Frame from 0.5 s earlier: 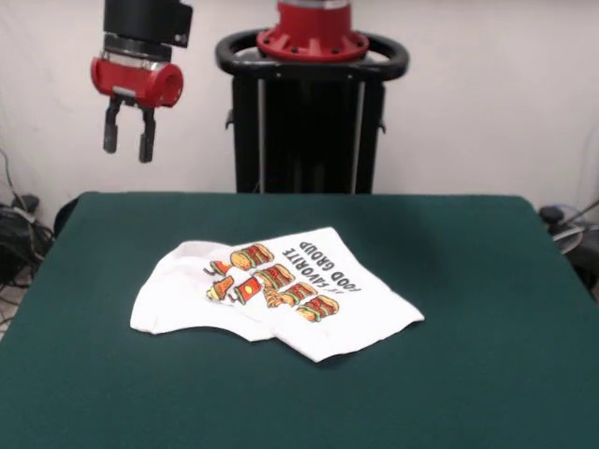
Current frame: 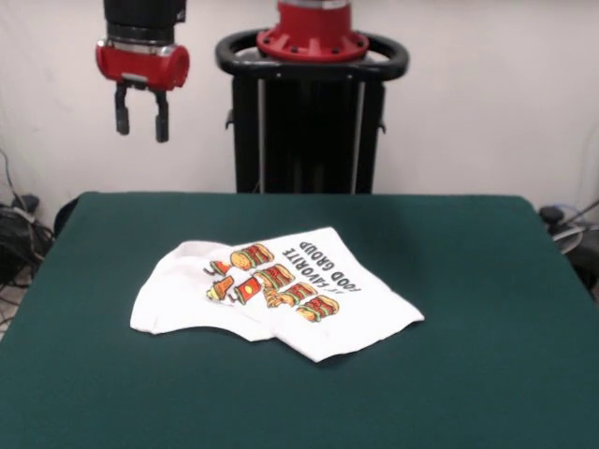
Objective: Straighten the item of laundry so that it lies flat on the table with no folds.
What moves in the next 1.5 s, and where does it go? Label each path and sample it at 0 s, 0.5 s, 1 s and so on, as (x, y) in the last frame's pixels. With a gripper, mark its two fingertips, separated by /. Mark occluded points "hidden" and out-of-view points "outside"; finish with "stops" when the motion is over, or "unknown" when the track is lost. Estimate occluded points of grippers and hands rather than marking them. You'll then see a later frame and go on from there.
gripper: (158, 135)/(130, 130) (146, 119)/(117, 113) (143, 122)/(113, 114) (152, 154)/(120, 147)

